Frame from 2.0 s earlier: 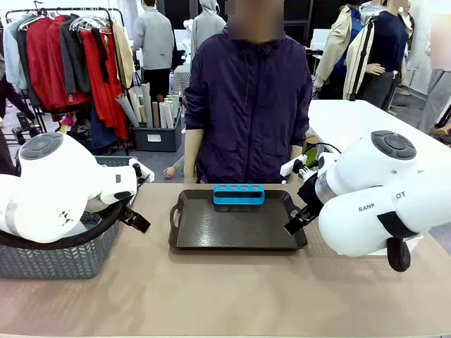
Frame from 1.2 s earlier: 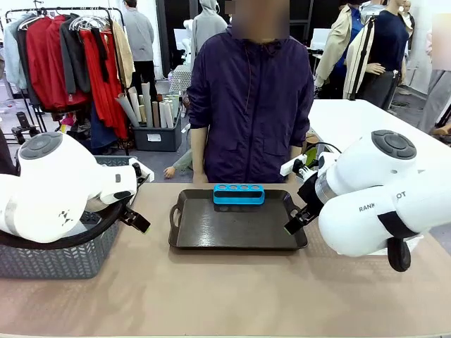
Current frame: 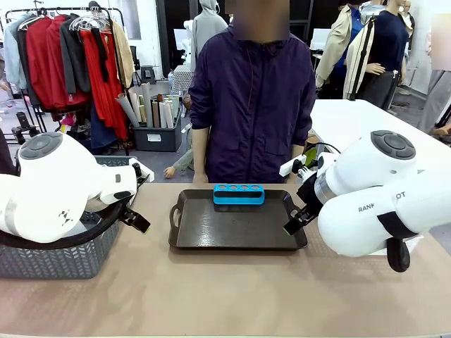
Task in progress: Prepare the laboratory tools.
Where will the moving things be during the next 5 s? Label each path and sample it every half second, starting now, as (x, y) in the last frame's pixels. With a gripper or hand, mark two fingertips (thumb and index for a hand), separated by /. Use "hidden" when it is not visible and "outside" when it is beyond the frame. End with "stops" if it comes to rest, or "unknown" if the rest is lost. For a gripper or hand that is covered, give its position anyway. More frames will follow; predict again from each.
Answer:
human hand on the left: (207, 188)/(202, 199) (205, 188)/(200, 199) (200, 189)/(195, 201) (198, 189)/(193, 201) (196, 189)/(191, 201) stops
human hand on the right: (287, 189)/(291, 199) (286, 189)/(290, 199) (280, 189)/(285, 199) (277, 190)/(281, 200) (274, 190)/(278, 200) (273, 190)/(277, 200) (272, 191)/(277, 200) (272, 191)/(276, 201) (275, 190)/(279, 199) (287, 189)/(292, 198) (310, 191)/(320, 198)
robot's left gripper: (146, 232)/(124, 217) (154, 227)/(133, 210) (146, 198)/(128, 177) (147, 202)/(130, 180) (147, 201)/(130, 180) (159, 206)/(147, 187) (155, 168)/(149, 152) (157, 148)/(152, 131) (156, 134)/(150, 119) (160, 118)/(153, 105) (161, 112)/(155, 99)
robot's right gripper: (311, 214)/(289, 231) (294, 218)/(272, 235) (292, 197)/(271, 214) (300, 186)/(279, 202) (298, 187)/(277, 203) (294, 186)/(273, 202) (293, 165)/(274, 178) (314, 130)/(300, 141) (333, 108)/(319, 119) (338, 101)/(325, 114) (336, 94)/(323, 107)

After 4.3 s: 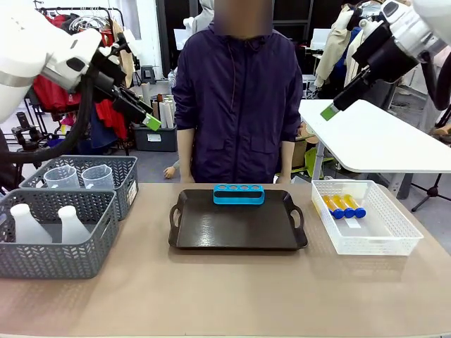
yellow test tube with blue cap: (354, 206) (354, 206) (354, 206) (354, 206) (353, 193) (311, 141) (262, 84) (244, 37) (237, 19) (233, 12) (240, 53)
human hand on the right: (277, 189)/(281, 199) (301, 191)/(309, 198) (325, 192)/(336, 198) (349, 194)/(364, 197) (352, 193)/(367, 196) (313, 130)/(325, 136) (259, 80)/(264, 67) (248, 24)/(247, 11) outside outside outside
robot's left gripper: (158, 126)/(152, 112) (161, 112)/(154, 99) (162, 113)/(155, 99) (162, 113)/(155, 99) (159, 118)/(152, 105) (116, 157)/(105, 143) (107, 169)/(94, 155) (103, 168)/(88, 154) (104, 178)/(83, 167) (103, 183)/(79, 177) (106, 187)/(83, 181)
robot's right gripper: (338, 104)/(325, 116) (334, 98)/(322, 111) (337, 92)/(324, 104) stops

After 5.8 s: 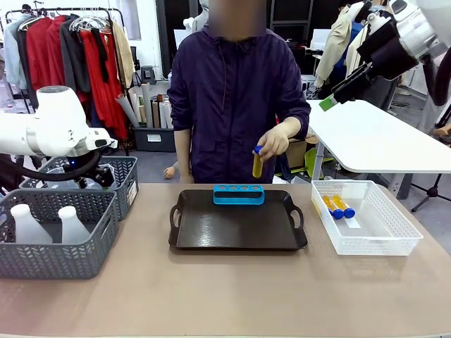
yellow test tube with blue cap: (258, 162) (256, 182) (256, 187) stops
yellow test tube with blue cap: (343, 206) (343, 206) (343, 206) (343, 206) (343, 206) (344, 204) (331, 175) (256, 84) (231, 21) (231, 2) (232, 11)
clear plastic measuring cup: (101, 183) (101, 183) (104, 181) (103, 151) (101, 122) (110, 92) (111, 79) (117, 82) (150, 86) (197, 102) (221, 118)
human hand on the left: (193, 189)/(189, 200) (196, 187)/(192, 199) (203, 186)/(198, 197) (204, 186)/(199, 197) (206, 186)/(201, 197) (199, 181)/(195, 193) (195, 183)/(191, 194) (195, 186)/(191, 197) (195, 189)/(190, 200) stops
human hand on the right: (257, 146)/(261, 154) (256, 167)/(260, 173) (259, 164)/(249, 165) (287, 165)/(286, 167) (315, 167)/(323, 168) (342, 203)/(356, 208) (329, 174)/(341, 174) (255, 79)/(259, 65) (231, 22)/(238, 6) outside outside
robot's left gripper: (107, 194)/(84, 189) (102, 194)/(90, 191) (96, 189)/(92, 188) (91, 171)/(87, 170) (85, 128)/(81, 126) (89, 94)/(86, 92) (89, 83)/(86, 82) (90, 85)/(88, 84) (129, 88)/(127, 85) (179, 107)/(178, 104) (204, 123)/(203, 120)

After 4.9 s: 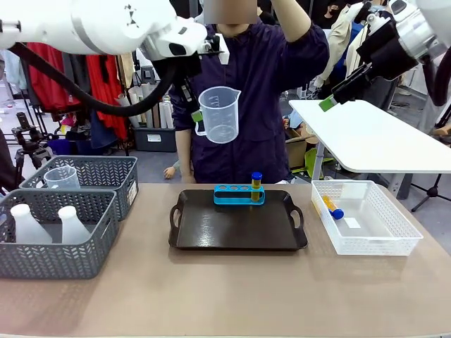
yellow test tube with blue cap: (232, 0) (235, 54) (239, 109) (245, 163) (245, 183) (245, 187) stops
orange test tube with blue cap: (333, 207) (333, 207) (333, 207) (333, 207) (333, 207) (333, 207) (333, 207) (333, 207) (333, 207) (334, 203) (339, 194)
clear plastic measuring cup: (219, 115) (227, 128) (235, 143) (246, 158) (242, 152) (243, 155) (248, 163) (257, 179) (268, 202) (265, 209) (262, 212)
human hand on the left: (195, 190)/(190, 201) (195, 189)/(190, 201) (195, 188)/(190, 199) (195, 185)/(191, 196) (197, 183)/(193, 194) (201, 182)/(196, 194) (203, 185)/(199, 197) (202, 187)/(198, 198) (196, 185)/(192, 196) (192, 184)/(188, 195) (192, 185)/(188, 196)
human hand on the right: outside outside (242, 99)/(239, 90) (247, 147)/(245, 153) (251, 164)/(250, 169) (271, 155)/(264, 152) (284, 171)/(285, 170) (300, 176)/(307, 178) (320, 178)/(330, 182) (333, 204)/(346, 209) (335, 193)/(349, 196)
robot's left gripper: (200, 120)/(199, 117) (213, 144)/(212, 141) (215, 146)/(214, 143) (227, 160)/(226, 157) (222, 154)/(222, 151) (223, 155)/(222, 152) (223, 157)/(223, 154) (241, 181)/(242, 178) (250, 200)/(251, 197) (247, 208)/(247, 205) (243, 212)/(244, 205)

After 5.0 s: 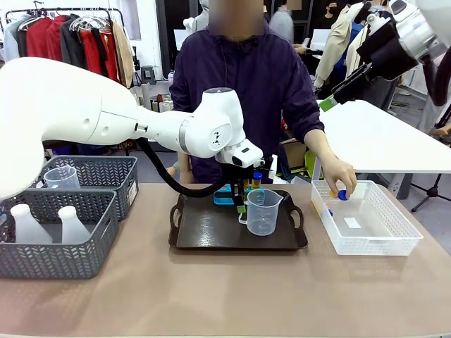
orange test tube with blue cap: (339, 194) (322, 157) (271, 92) (247, 61) (236, 21) (230, 4) (231, 3) (232, 4) (232, 56) (233, 116) (234, 179)
human hand on the left: (192, 185)/(188, 196) (194, 187)/(190, 198) (195, 187)/(190, 199) (196, 188)/(191, 199) (195, 189)/(190, 200) (195, 189)/(190, 201) (195, 189)/(190, 201) (197, 189)/(192, 200) (198, 186)/(193, 198) (200, 183)/(195, 194) (202, 179)/(197, 189)
human hand on the right: (335, 193)/(349, 196) (317, 150)/(329, 150) (263, 83)/(272, 76) (240, 49)/(250, 39) (241, 6)/(233, 0) outside outside outside (227, 53)/(235, 39) (229, 101)/(235, 97) (232, 162)/(235, 169)
robot's left gripper: (243, 212)/(244, 205) (241, 210)/(241, 195) (234, 200)/(234, 181) (212, 165)/(210, 146) (178, 150)/(166, 135) (176, 150)/(162, 136) (161, 144)/(142, 131) (114, 153)/(86, 142) (97, 186)/(67, 179) (92, 211)/(59, 207) (85, 223)/(52, 220)

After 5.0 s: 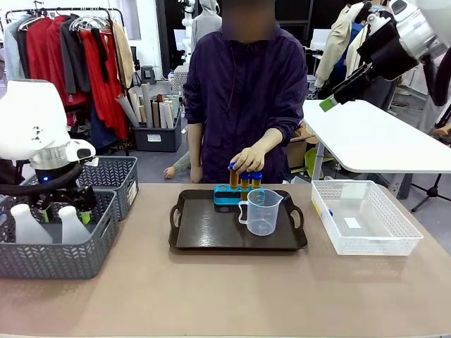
yellow test tube with blue cap: (323, 208) (323, 208) (323, 208) (323, 208) (323, 208) (323, 208) (332, 204) (323, 166) (263, 86) (237, 26) (235, 4)
white plastic conical flask: (75, 231) (75, 231) (75, 231) (75, 231) (77, 207) (72, 156) (82, 106) (92, 84) (92, 84) (101, 82) (148, 74)
human hand on the left: (202, 179)/(197, 189) (204, 181)/(200, 192) (206, 183)/(202, 194) (208, 184)/(203, 195) (205, 182)/(201, 193) (204, 181)/(200, 192) (203, 182)/(199, 193) (200, 183)/(196, 194) (194, 186)/(190, 197) (192, 189)/(187, 201) (192, 192)/(187, 203)
human hand on the right: (232, 162)/(235, 169) (254, 162)/(258, 169) (277, 161)/(281, 170) (281, 157)/(286, 166) (315, 174)/(323, 179) (326, 199)/(335, 208) (329, 203)/(342, 209) (320, 168)/(335, 165) (263, 83)/(268, 72) (242, 17)/(242, 3) outside
robot's left gripper: (85, 223)/(52, 220) (88, 220)/(55, 219) (84, 222)/(61, 221) (80, 223)/(65, 223) (81, 197)/(66, 195) (72, 144)/(57, 140) (84, 92)/(70, 87) (94, 72)/(81, 66) (94, 72)/(82, 67) (101, 71)/(88, 65) (148, 63)/(140, 56)

